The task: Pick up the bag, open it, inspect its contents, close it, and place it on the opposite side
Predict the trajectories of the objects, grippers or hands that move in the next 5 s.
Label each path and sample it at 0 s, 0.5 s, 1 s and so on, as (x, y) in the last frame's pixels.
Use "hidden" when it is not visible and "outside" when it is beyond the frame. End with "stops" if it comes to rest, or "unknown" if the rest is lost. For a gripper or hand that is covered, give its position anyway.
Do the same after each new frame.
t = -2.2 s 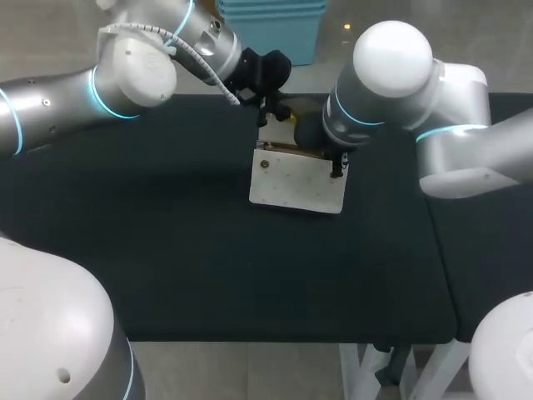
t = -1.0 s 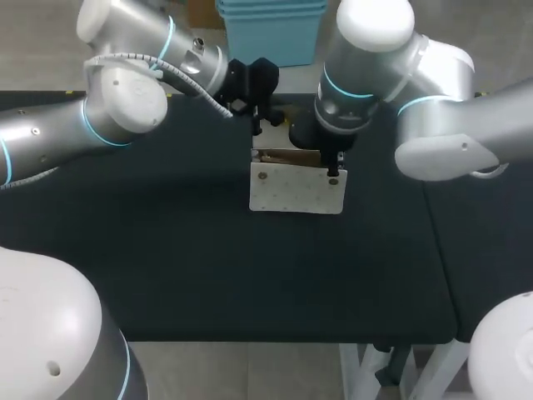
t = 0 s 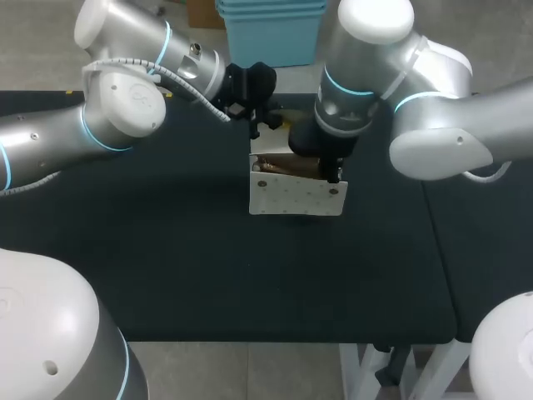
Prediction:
white handbag: (297, 169) (298, 171) (298, 171) (298, 171) (298, 170) (298, 169) (297, 168) (295, 173) (291, 180) (291, 181) (286, 175)
robot's left gripper: (286, 119) (285, 120) (285, 121) (285, 121) (285, 121) (290, 119) (289, 120) (290, 131) (286, 144) (285, 144) (281, 137)
robot's right gripper: (324, 168) (323, 169) (322, 168) (322, 167) (322, 161) (324, 143) (331, 142) (329, 157) (325, 167) (324, 167) (321, 175)

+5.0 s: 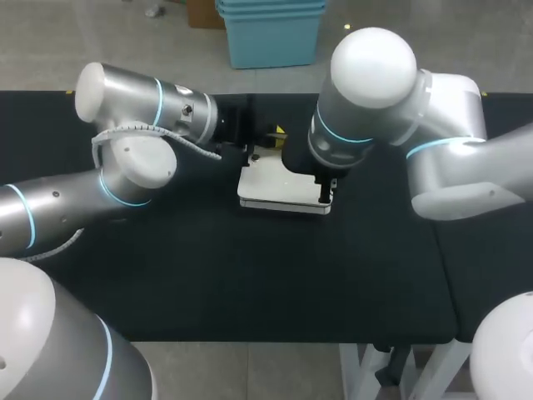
white handbag: (286, 175) (282, 189) stops
robot's left gripper: (281, 137) (278, 156) (274, 159) (275, 158) (278, 157) (279, 158) (279, 162) (274, 170) (273, 162) (271, 158) (271, 166)
robot's right gripper: (321, 175) (311, 192) (305, 206) (306, 206) (310, 207) stops

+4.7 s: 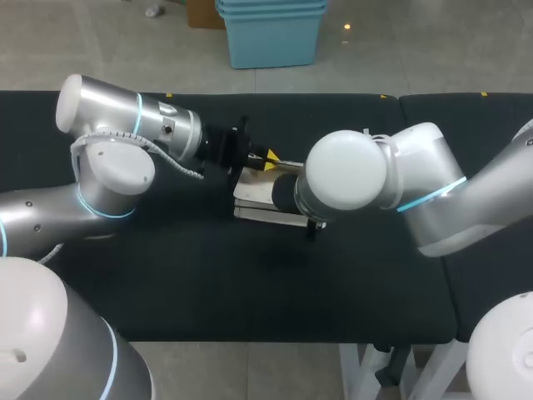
robot's left gripper: (272, 160) (269, 170) (268, 172) (268, 176) (268, 180) (268, 179) (269, 173) (268, 176) (267, 179) (273, 176) (268, 176)

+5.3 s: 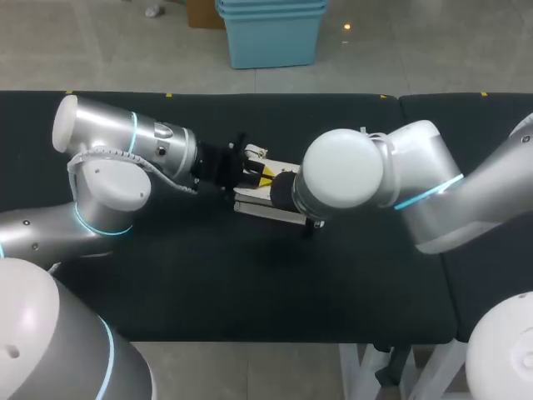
robot's left gripper: (268, 176) (266, 170) (261, 161) (259, 168) (247, 168) (247, 169) (249, 167) (250, 153) (237, 159) (233, 161) (220, 166)
robot's right gripper: (310, 202) (310, 202) (315, 199) (316, 197) (327, 184) (330, 171) (335, 169) (336, 151) (342, 151) (348, 154) (342, 166)

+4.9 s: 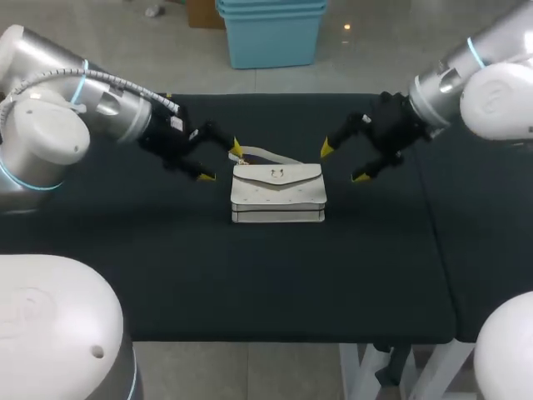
robot's left gripper: (222, 162) (224, 175) (231, 176) (236, 175) (236, 178) (234, 178) (233, 174) (232, 177) (233, 175) (221, 167) (200, 162)
robot's right gripper: (343, 165) (334, 172) (323, 178) (317, 179) (314, 183) (314, 182) (316, 174) (311, 179) (311, 180) (318, 178) (318, 182)

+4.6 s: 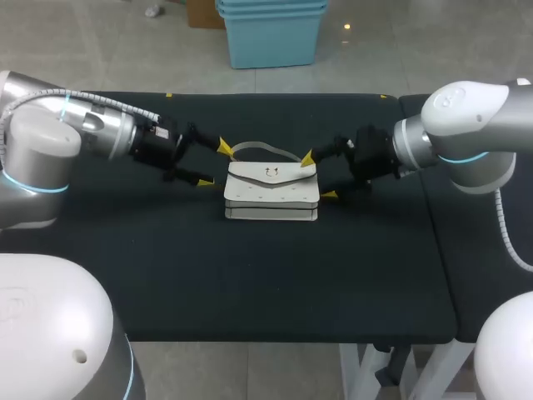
white handbag: (271, 188) (271, 188) (271, 188) (285, 185) (307, 175) (334, 162) (358, 151) (371, 147) (384, 140) (414, 124) (432, 114)
robot's left gripper: (217, 166) (197, 162) (192, 167) (184, 166) (184, 160) (171, 155) (149, 139) (142, 130) (135, 127) (126, 120) (121, 117)
robot's right gripper: (317, 179) (317, 184) (312, 192) (329, 189) (333, 187) (354, 176) (405, 155) (411, 152) (435, 132) (463, 117) (473, 113)

